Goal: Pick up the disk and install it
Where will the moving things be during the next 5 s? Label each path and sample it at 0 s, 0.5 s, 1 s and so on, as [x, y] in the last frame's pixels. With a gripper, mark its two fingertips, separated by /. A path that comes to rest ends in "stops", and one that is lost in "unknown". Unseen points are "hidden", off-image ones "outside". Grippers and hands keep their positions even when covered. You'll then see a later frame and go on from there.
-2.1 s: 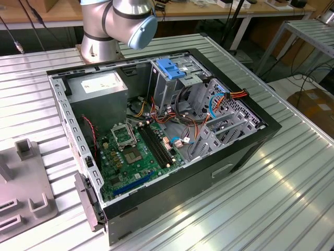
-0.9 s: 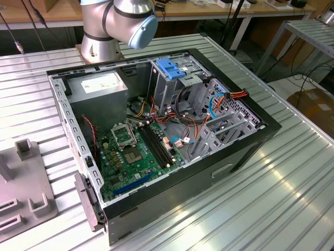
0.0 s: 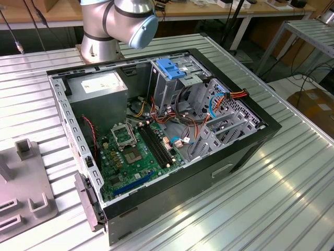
hard disk in blue caddy: hidden hidden [3, 69] [5, 64] [6, 58] [8, 53] [10, 49] [11, 46] [15, 44] [18, 42] [21, 41]

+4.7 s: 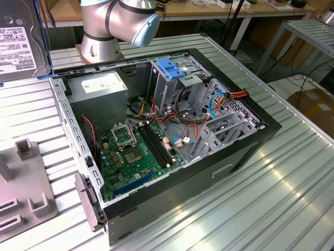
hard disk in blue caddy: [20, 42] [22, 41] [25, 40] [29, 40] [33, 39] [38, 41] [43, 42] [50, 42] [55, 43] [61, 45] [68, 46]
gripper: outside outside outside outside [3, 9]/[6, 19] [8, 11]/[11, 21] [14, 14]/[18, 24] [25, 15]/[29, 25] [31, 16]/[35, 26] [35, 19]/[39, 29] [44, 21]/[49, 31]

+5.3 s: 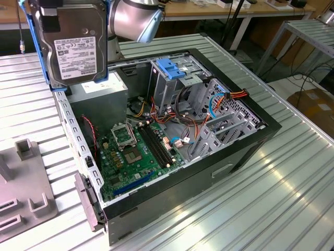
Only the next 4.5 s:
hard disk in blue caddy: [73, 47] [85, 46] [96, 46] [108, 45] [117, 45] [117, 45] [118, 45] [121, 48] [123, 50] [124, 51]
gripper: [51, 21]/[56, 31] [68, 22]/[73, 32] [85, 22]/[91, 31] [99, 22]/[106, 31] [101, 22]/[107, 31] [101, 22]/[107, 31] [101, 22]/[108, 31] [103, 24]/[109, 33] [105, 27]/[112, 37] [107, 29]/[114, 39]

